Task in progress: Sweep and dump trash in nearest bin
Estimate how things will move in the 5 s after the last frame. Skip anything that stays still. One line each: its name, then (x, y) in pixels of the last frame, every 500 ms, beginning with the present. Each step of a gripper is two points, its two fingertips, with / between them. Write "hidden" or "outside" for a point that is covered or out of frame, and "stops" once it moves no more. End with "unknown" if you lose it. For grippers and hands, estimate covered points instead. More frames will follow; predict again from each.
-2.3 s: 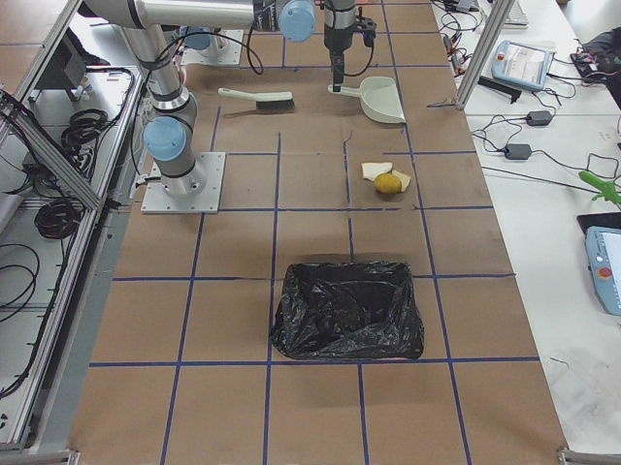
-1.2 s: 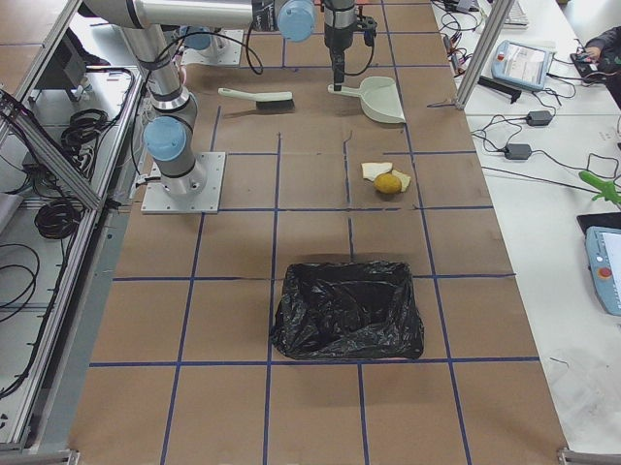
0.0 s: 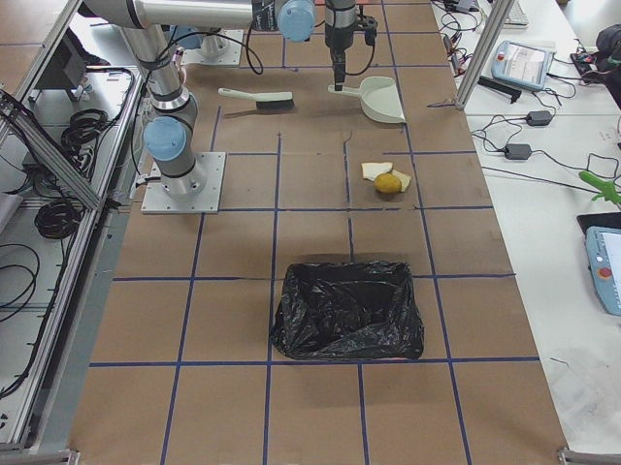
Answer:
robot's left gripper: (306, 28)/(308, 41) (287, 40)/(289, 53) (278, 53)/(278, 66) (272, 65)/(271, 77) (267, 79)/(263, 91) (259, 83)/(256, 97) (250, 85)/(248, 100) (246, 88)/(244, 102) (243, 90)/(241, 103) stops

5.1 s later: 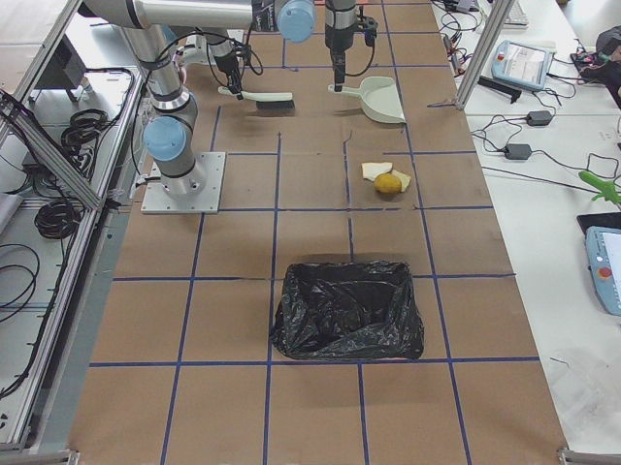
pale green hand brush: (259, 98) (269, 85) (275, 77) hidden hidden hidden hidden hidden hidden (327, 11) (330, 13)
robot's left gripper: (243, 94)/(242, 98) (247, 83)/(247, 87) (266, 65)/(266, 69) (291, 42)/(291, 46) (308, 19)/(308, 23) (318, 4)/(319, 7) (320, 3)/(321, 6) (321, 2)/(322, 6) (319, 4)/(319, 8) (318, 7)/(318, 10) (317, 10)/(317, 13)
robot's right gripper: (337, 72)/(338, 91) (337, 72)/(338, 91) (337, 71)/(339, 90) (337, 70)/(339, 88) (338, 70)/(339, 89) (344, 63)/(344, 82) (350, 53)/(351, 70) (351, 49)/(352, 66) (346, 61)/(346, 76) (348, 70)/(348, 86) (350, 80)/(351, 95)

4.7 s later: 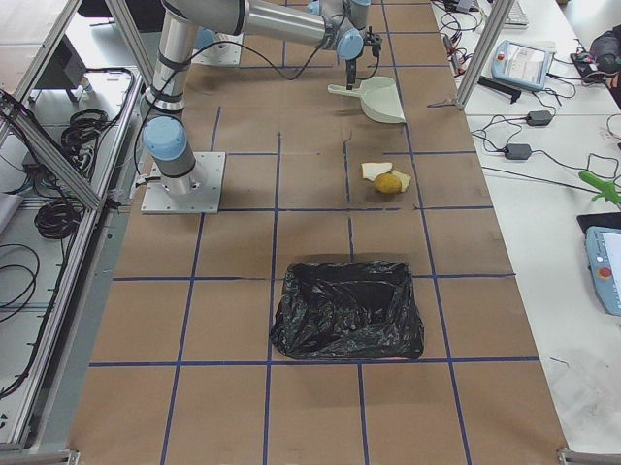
pale green dustpan: (376, 99) (376, 99) (376, 99) (376, 99) (376, 99) (376, 100) (378, 94) (381, 86) (385, 94) (390, 104) (393, 129)
robot's right gripper: (348, 74)/(349, 90) (350, 82)/(351, 97) (350, 85)/(350, 100) (350, 89)/(350, 101) (350, 90)/(351, 100) (351, 93)/(352, 98) (354, 88)/(354, 93) (355, 77)/(355, 83) (357, 81)/(358, 87) (361, 94)/(363, 100) (364, 125)/(369, 132)

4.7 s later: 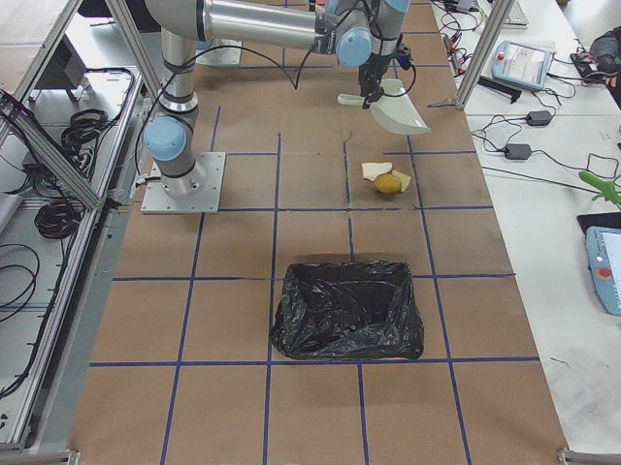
pale green hand brush: hidden hidden (337, 21) (335, 22) (337, 32) (344, 51) (352, 70) (360, 92) (366, 114) (367, 129) (368, 144)
pale green dustpan: (391, 108) (394, 139) (397, 171) (394, 193) (391, 208) (391, 215) (390, 223) stops
robot's left gripper: (313, 9)/(313, 12) (313, 9)/(313, 13) (313, 9)/(313, 13) (314, 11)/(313, 14) (313, 17)/(313, 20) (321, 41)/(320, 45) (328, 61)/(328, 65) (341, 82)/(340, 86) (348, 110)/(348, 115) (351, 126)/(351, 131) (351, 140)/(351, 145)
robot's right gripper: (362, 102)/(365, 108) (365, 139)/(371, 146) (371, 177)/(380, 182) (383, 214)/(395, 217) (386, 226)/(398, 227) (389, 237)/(400, 237) (392, 244)/(403, 244) stops

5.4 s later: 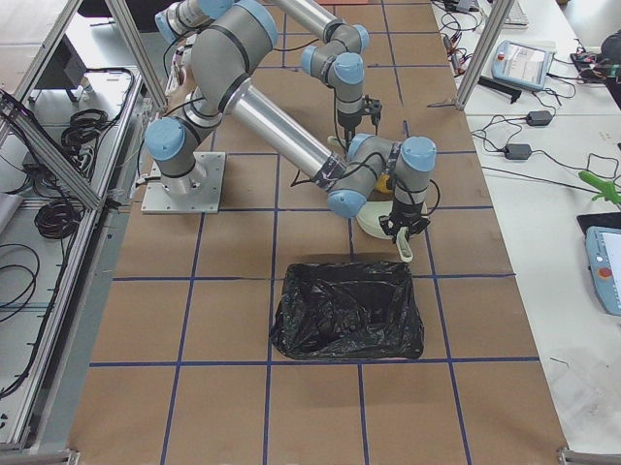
pale green hand brush: (369, 155) (368, 167) (368, 179) (367, 186) (365, 189) (364, 192) hidden hidden hidden (293, 115) (285, 110)
pale green dustpan: (391, 223) (391, 222) (391, 221) (391, 221) (391, 221) (391, 221) (391, 220) (390, 218) (389, 215) (388, 211) (386, 201)
yellow-brown potato: (387, 184) (391, 194) (394, 204) hidden hidden hidden hidden hidden hidden hidden hidden
larger pale bread piece: hidden hidden (375, 207) (375, 208) (375, 210) (376, 212) (376, 210) (375, 207) (374, 203) (374, 199) (370, 188)
robot's left gripper: (351, 145)/(351, 150) (351, 159)/(352, 164) (348, 173)/(349, 177) (340, 186)/(342, 189) (325, 194)/(327, 196) (332, 188)/(336, 190) (333, 171)/(336, 174) (318, 153)/(320, 157) (294, 132)/(295, 136) (273, 109)/(273, 114) (254, 92)/(253, 97)
robot's right gripper: (394, 242)/(404, 242) (393, 243)/(404, 242) (393, 243)/(404, 243) (393, 243)/(404, 243) (393, 243)/(404, 243) (394, 242)/(404, 242) (394, 242)/(404, 241) (394, 240)/(404, 240) (388, 237)/(398, 237) (389, 234)/(399, 234) (392, 229)/(402, 228)

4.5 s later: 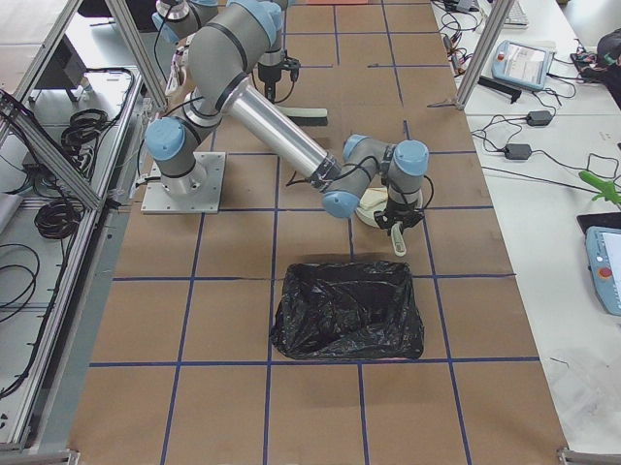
pale green hand brush: (293, 115) (284, 109) (275, 103) (266, 97) hidden hidden hidden (266, 96) stops
pale green dustpan: (388, 211) (386, 200) (383, 189) (380, 178) (373, 179) (366, 181) (363, 216) (358, 250) (341, 281) (339, 299) (338, 317)
yellow-brown potato: hidden hidden hidden hidden hidden hidden hidden (374, 250) (357, 278) (359, 294) (360, 310)
larger pale bread piece: (374, 199) (370, 187) (367, 176) (363, 165) (355, 164) (347, 166) (342, 200) (335, 233) (315, 260) (312, 278) (309, 295)
smaller yellowish bread piece: hidden hidden hidden hidden hidden hidden hidden hidden (373, 258) (372, 275) (371, 292)
robot's left gripper: (272, 108)/(271, 113) (253, 92)/(252, 96) (247, 88)/(246, 92) (245, 90)/(245, 94) (248, 91)/(247, 96) (249, 92)/(248, 96) (250, 91)/(250, 96) (251, 90)/(251, 96) (253, 86)/(253, 96) (268, 73)/(268, 86) (289, 44)/(287, 57)
robot's right gripper: (389, 234)/(399, 233) (392, 228)/(403, 228) (390, 219)/(401, 218) (379, 201)/(390, 201) (371, 189)/(382, 189) (366, 206)/(378, 206) (364, 238)/(377, 238) (360, 275)/(374, 275) (337, 308)/(352, 308) (329, 340)/(344, 340) (328, 368)/(344, 369)

